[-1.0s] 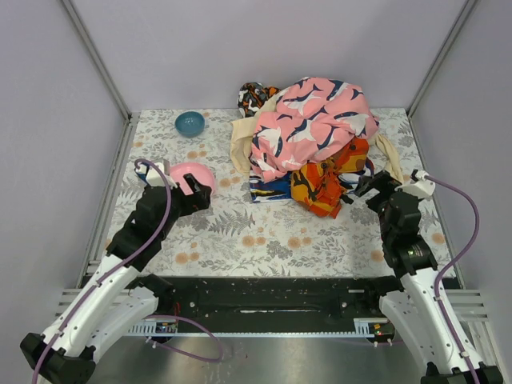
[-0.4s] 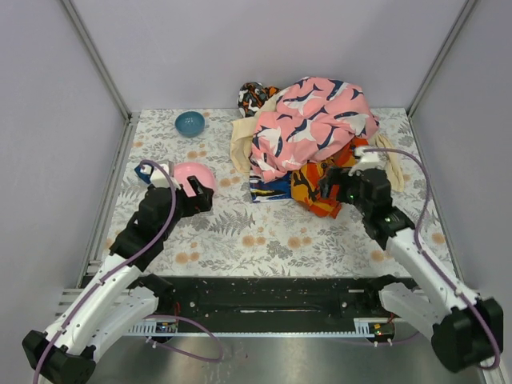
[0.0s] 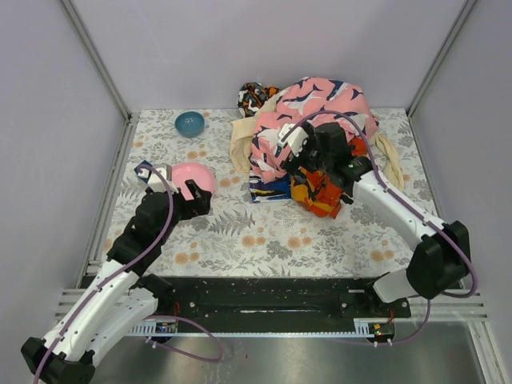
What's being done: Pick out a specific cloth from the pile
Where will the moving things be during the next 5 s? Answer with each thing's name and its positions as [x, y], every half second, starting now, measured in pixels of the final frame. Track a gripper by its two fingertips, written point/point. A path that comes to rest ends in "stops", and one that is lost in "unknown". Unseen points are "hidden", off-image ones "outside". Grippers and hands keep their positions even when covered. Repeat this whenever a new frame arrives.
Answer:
pink shark-print cloth: [312, 126] [312, 126] [313, 123] [326, 106] [347, 80] [368, 87] [380, 104] [391, 118] stops
orange camouflage cloth: [328, 174] [328, 174] [327, 172] [328, 153] [329, 123] [340, 121] [342, 125] [343, 128] stops
cream cloth: [268, 132] [268, 132] [268, 129] [268, 124] [268, 121] [278, 114] [283, 111] [288, 108] [288, 109] [288, 116] [286, 123]
blue and white patterned cloth: [298, 182] [298, 182] [295, 179] [296, 176] [300, 175] [305, 178] [308, 181] [310, 183] [310, 184] [311, 188] [313, 195]
grey cloth: hidden hidden hidden hidden [299, 150] [301, 148] [299, 149] [297, 149] [298, 149] [300, 150] [287, 160]
left gripper: [189, 181]/[176, 190] [191, 180]/[178, 188] [189, 179]/[177, 187] [193, 176]/[180, 184] [199, 172]/[185, 180] [231, 163]/[220, 162] [268, 155]/[260, 145] [301, 149]/[295, 130] [300, 150]/[296, 140] [303, 146]/[300, 142] [286, 155]/[284, 151]
right gripper: [283, 166]/[292, 152] [286, 174]/[285, 147] [287, 168]/[286, 154] [311, 134]/[311, 127] [348, 84]/[349, 76] [367, 91]/[369, 84] [370, 107]/[372, 101] [372, 121]/[374, 116] [372, 123]/[373, 117] [371, 124]/[373, 118] [371, 125]/[368, 118]

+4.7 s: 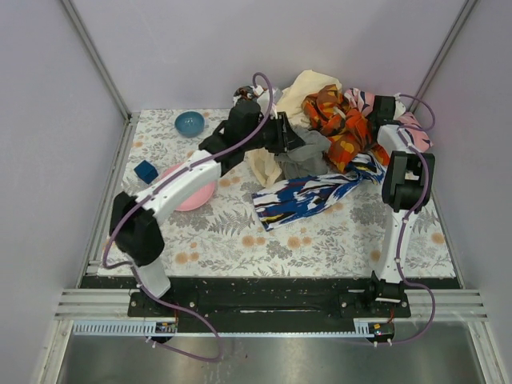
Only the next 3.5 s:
pink shark-print cloth: [391, 118] [388, 119] [384, 120] [376, 121] stops
cream cloth: [288, 121] [284, 124] [279, 128] [275, 134] stops
grey cloth: [303, 153] [275, 166] [244, 184] [216, 216] [224, 220] [235, 224] [233, 231] [232, 234]
left gripper: [305, 145]/[302, 141] [272, 162]/[271, 158] [238, 181]/[238, 177] [218, 209]/[217, 205] [232, 229]/[231, 225] [238, 243]/[238, 239] [228, 234]/[218, 224] [220, 207]/[193, 189]
right gripper: [371, 124]/[373, 118] [371, 126]/[365, 118] [373, 127]/[360, 116] [388, 127]/[373, 113] [391, 133]/[377, 120] [387, 146]/[374, 131] [385, 159]/[374, 143] [386, 165]/[374, 149]

